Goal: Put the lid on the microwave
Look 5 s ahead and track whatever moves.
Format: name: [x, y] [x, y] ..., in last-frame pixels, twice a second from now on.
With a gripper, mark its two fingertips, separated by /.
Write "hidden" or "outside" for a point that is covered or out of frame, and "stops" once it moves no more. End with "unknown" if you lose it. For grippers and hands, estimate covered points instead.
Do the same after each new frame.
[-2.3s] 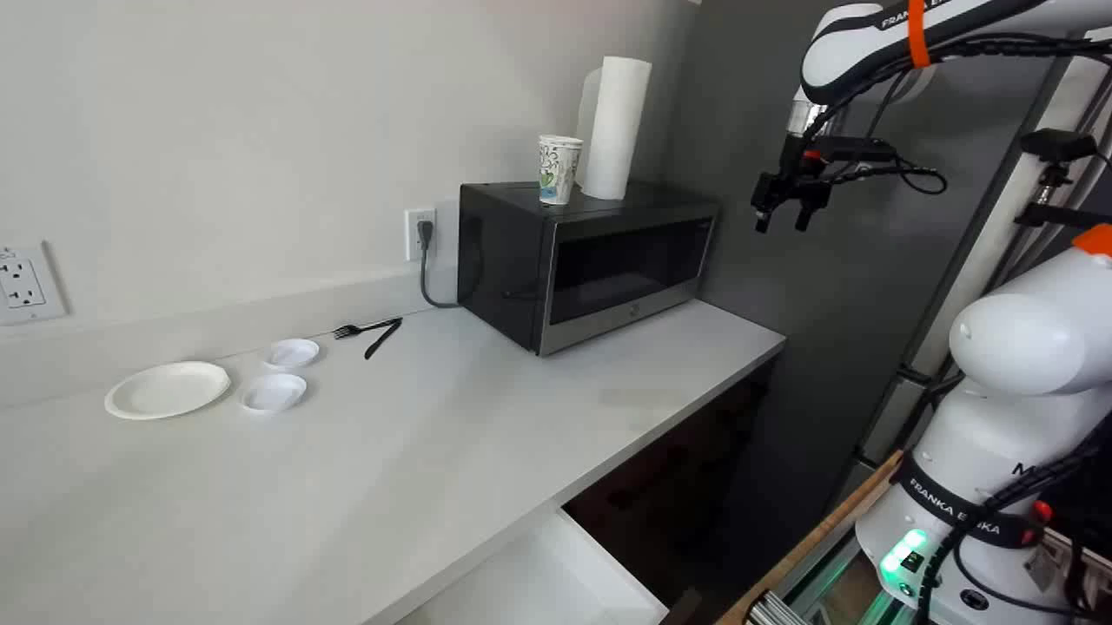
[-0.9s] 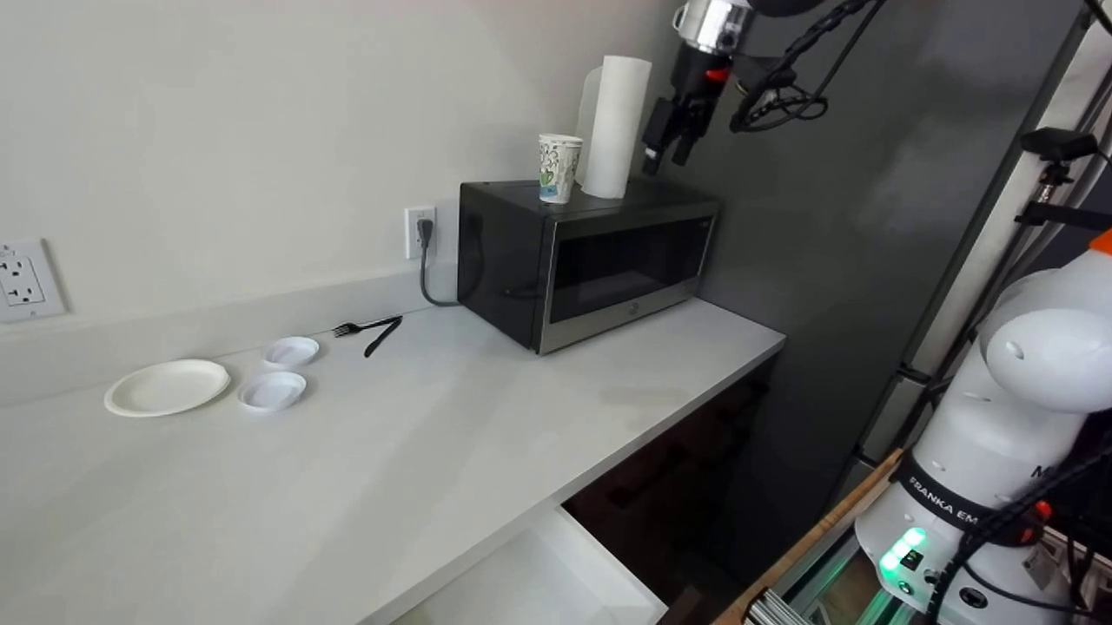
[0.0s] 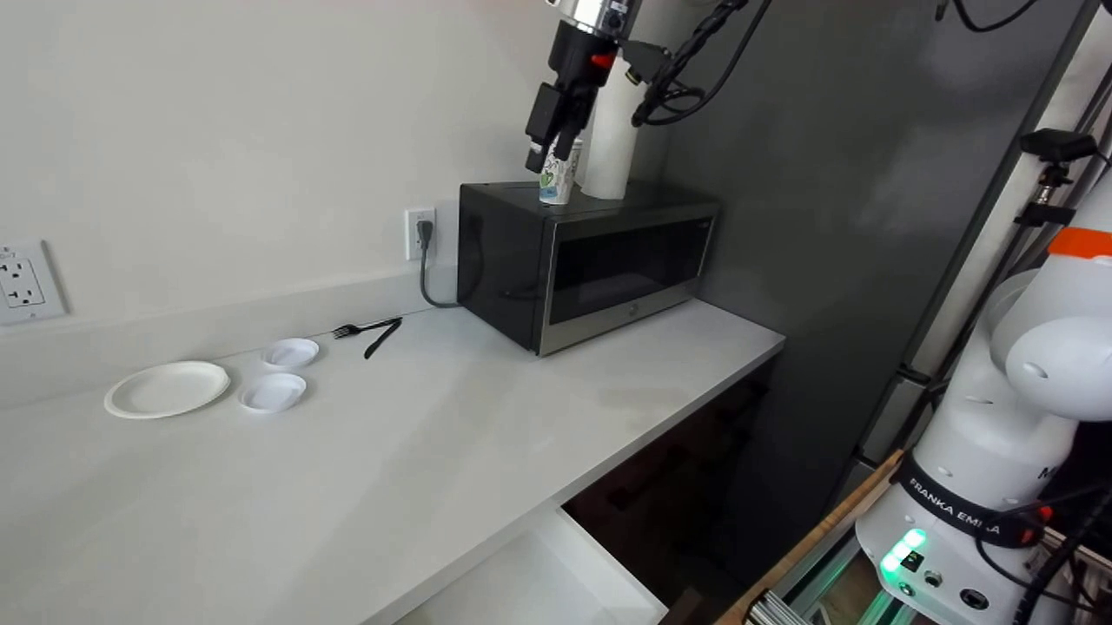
gripper: [558, 159]/[534, 171] [443, 200]/[412, 211] [393, 237]/[369, 256] [374, 277]/[333, 295] [352, 339]/[300, 362] [357, 336]/[299, 352] [355, 351]/[295, 356] [363, 371]/[306, 379] [359, 367]/[305, 380] [362, 368]/[306, 386] [357, 361]/[300, 379]

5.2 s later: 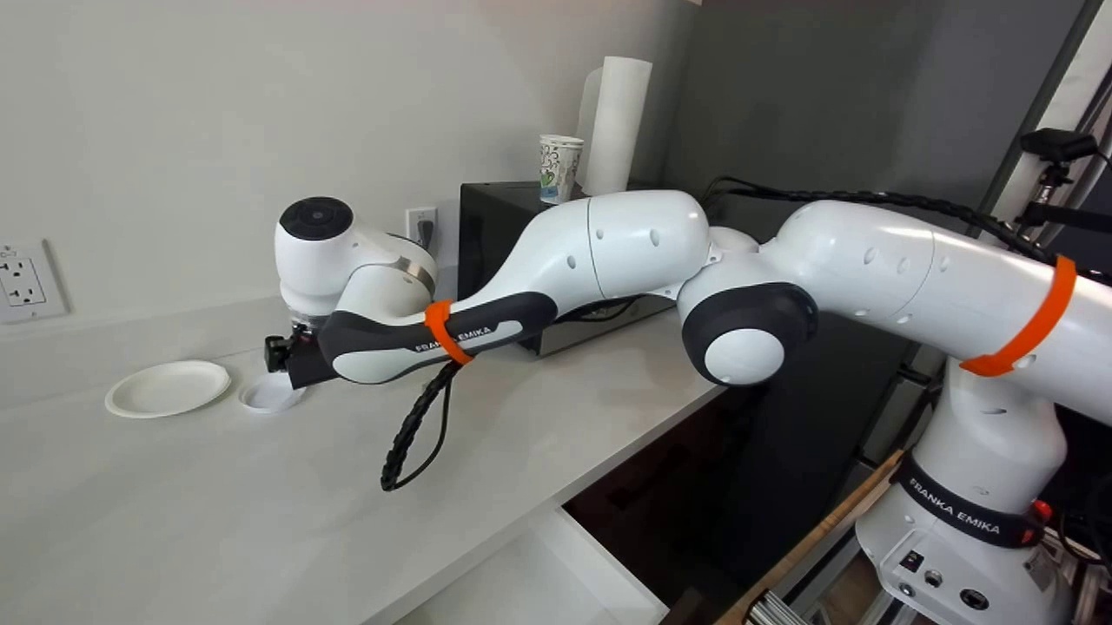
small white plastic lid: [273, 394] [271, 396] [269, 397] [267, 399] [264, 401] [265, 401] [265, 401] [269, 399] [285, 392] [282, 369] [276, 312]
gripper: [352, 357]/[295, 373] [358, 364]/[304, 382] [351, 370]/[305, 389] [338, 376]/[321, 383] [325, 368]/[279, 386] [326, 356]/[269, 377] [327, 363]/[272, 388] [326, 376]/[286, 396] [314, 384]/[305, 389] [313, 359]/[312, 359] [309, 298]/[309, 298]

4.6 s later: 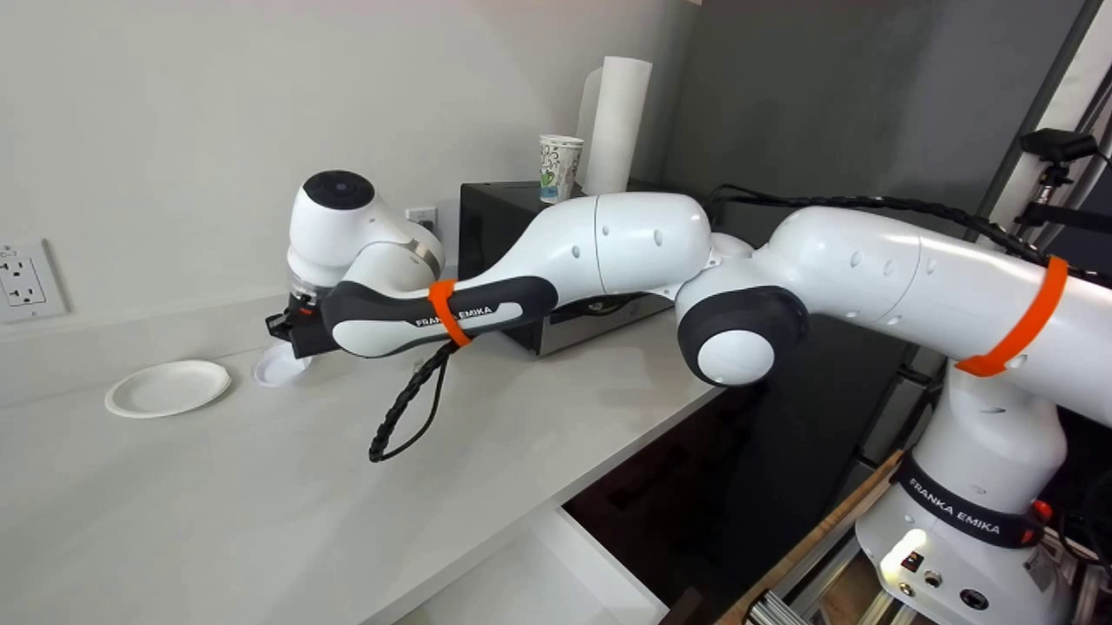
small white plastic lid: [281, 365] [274, 303] [266, 257] [260, 278] [233, 286] [216, 294] [212, 300] [256, 283] [308, 270] [345, 253] [392, 218]
gripper: [311, 347]/[311, 347] [310, 289]/[309, 289] [303, 253]/[302, 252] [300, 273]/[299, 273] [276, 283]/[275, 282] [264, 288]/[263, 287] [259, 292]/[258, 292] [294, 264]/[293, 264] [341, 268]/[340, 268] [376, 255]/[376, 255] [418, 209]/[417, 208]

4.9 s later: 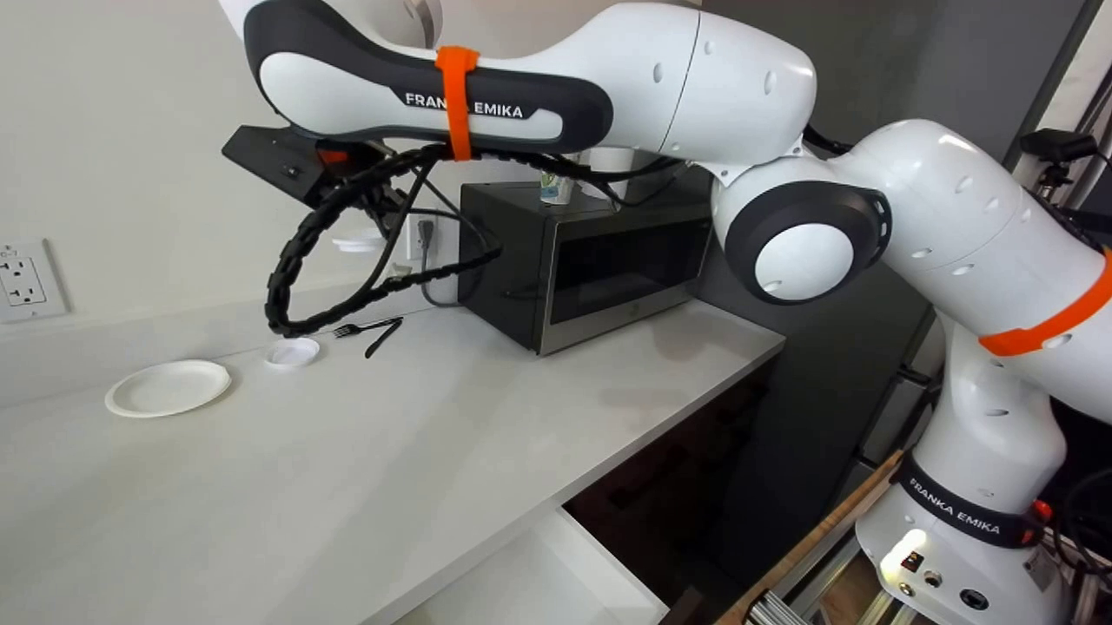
small white plastic lid: [367, 240] [462, 164] [540, 146] [566, 144] [593, 136] [621, 121] [649, 106] [655, 58] [650, 75] [653, 106] [670, 131]
gripper: [392, 235]/[392, 234] [488, 156]/[488, 156] [556, 137]/[556, 137] [562, 143]/[562, 143] [595, 127]/[595, 127] [626, 121]/[626, 120] [664, 105]/[664, 105] [658, 54]/[659, 54] [651, 61]/[651, 60] [660, 112]/[660, 112] [697, 144]/[697, 144]

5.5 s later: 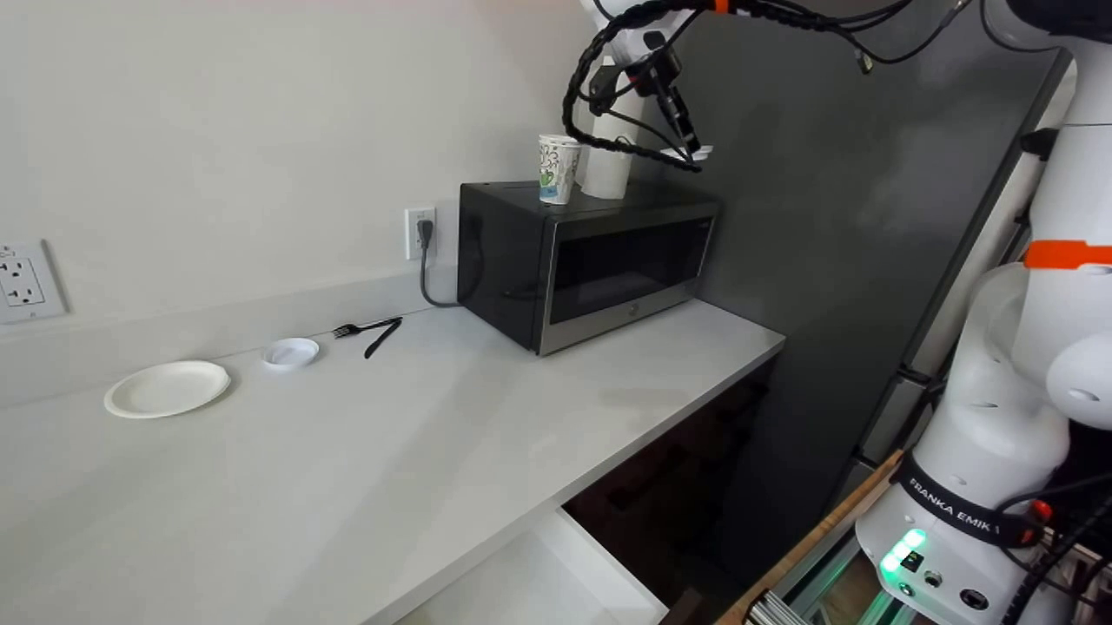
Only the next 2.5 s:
small white plastic lid: [686, 154] [657, 200] [655, 184] [641, 185] [636, 180] [619, 197]
gripper: [697, 149]/[697, 149] [668, 199]/[668, 199] [668, 189]/[668, 188] [650, 193]/[650, 192] [637, 181]/[637, 181] [640, 188]/[629, 172]

